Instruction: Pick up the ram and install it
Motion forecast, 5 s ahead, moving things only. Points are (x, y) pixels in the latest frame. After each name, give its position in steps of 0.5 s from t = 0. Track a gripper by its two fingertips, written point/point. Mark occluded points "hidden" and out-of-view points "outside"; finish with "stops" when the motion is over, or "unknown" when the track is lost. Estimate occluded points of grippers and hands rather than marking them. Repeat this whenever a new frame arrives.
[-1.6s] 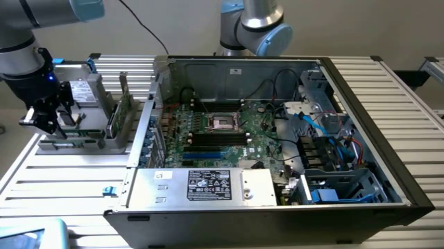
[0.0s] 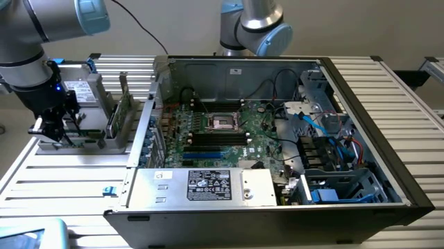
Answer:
gripper: (75, 132)/(67, 144) (75, 133)/(68, 145) (77, 134)/(69, 146) (78, 136)/(71, 148) (80, 136)/(72, 148) (79, 136)/(72, 148) (79, 137)/(72, 149) (79, 137)/(72, 149) (79, 137)/(72, 149) (77, 141)/(75, 145) (77, 142)/(76, 144)

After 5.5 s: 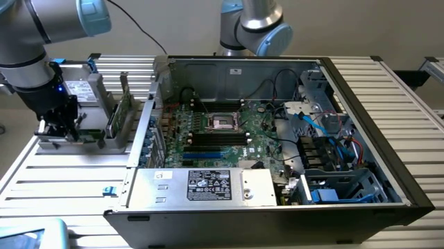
green RAM stick: (67, 138) (62, 132) (58, 126) (54, 120) (49, 113) (45, 106) (37, 98) (34, 91) (35, 82) (41, 73) (44, 65)
gripper: (74, 138)/(73, 140) (70, 133)/(69, 134) (66, 127)/(65, 128) (61, 120)/(60, 122) (56, 113)/(55, 114) (51, 105)/(50, 107) (46, 97)/(44, 99) (43, 89)/(41, 91) (43, 81)/(41, 83) (46, 72)/(45, 74) (52, 64)/(51, 65)

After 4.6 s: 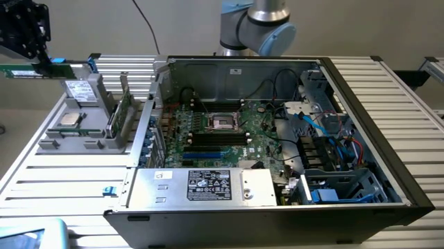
green RAM stick: (42, 71) (44, 64) (49, 57) (61, 53) (74, 52) (88, 50) (101, 49) (115, 49) (128, 48) (142, 48) (154, 48)
gripper: (47, 70)/(46, 72) (53, 62)/(52, 64) (61, 54)/(59, 56) (73, 52)/(72, 53) (85, 50)/(84, 52) (99, 48)/(97, 50) (112, 47)/(111, 49) (126, 47)/(125, 48) (139, 47)/(138, 48) (153, 47)/(152, 48) (166, 47)/(166, 48)

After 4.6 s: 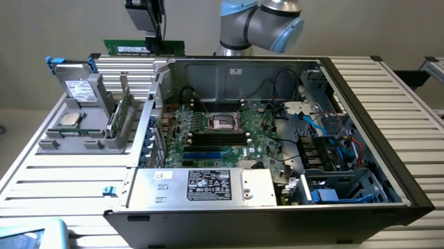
green RAM stick: (144, 48) (156, 48) (168, 48) (180, 48) (189, 49) (195, 49) (201, 49) (206, 49) (212, 50) stops
gripper: (156, 47)/(155, 48) (168, 47)/(168, 48) (179, 47)/(179, 48) (192, 47)/(192, 49) (200, 47)/(200, 48) (206, 46)/(206, 48) (213, 46)/(213, 47) (217, 47)/(218, 49) (220, 48)/(220, 49) (225, 48)/(225, 49) (226, 48)/(226, 49)

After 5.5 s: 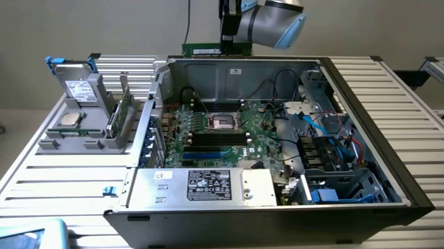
green RAM stick: (217, 50) (217, 50) (217, 52) (218, 54) (219, 57) (219, 59) (220, 63) (220, 64) (220, 66) (219, 70) (219, 74)
gripper: (226, 48)/(226, 49) (226, 48)/(226, 49) (226, 48)/(226, 50) (225, 50)/(225, 51) (226, 53)/(226, 54) (228, 58)/(228, 59) (228, 62)/(228, 63) (228, 62)/(228, 64) (228, 65)/(228, 66) (228, 68)/(228, 70) (227, 73)/(228, 74)

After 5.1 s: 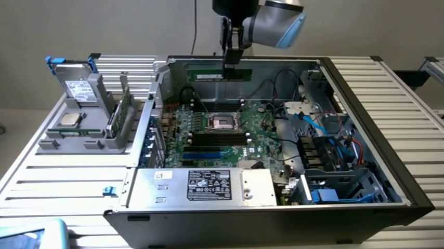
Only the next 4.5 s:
green RAM stick: (219, 75) (220, 80) (220, 84) (221, 87) (221, 91) (221, 95) (221, 98) (221, 101) (221, 105) (221, 107)
gripper: (227, 73)/(228, 75) (227, 79)/(228, 80) (228, 83)/(228, 85) (229, 85)/(229, 87) (229, 89)/(229, 91) (229, 93)/(229, 94) (229, 96)/(229, 98) (229, 100)/(229, 101) (229, 103)/(229, 105) (229, 104)/(229, 106)

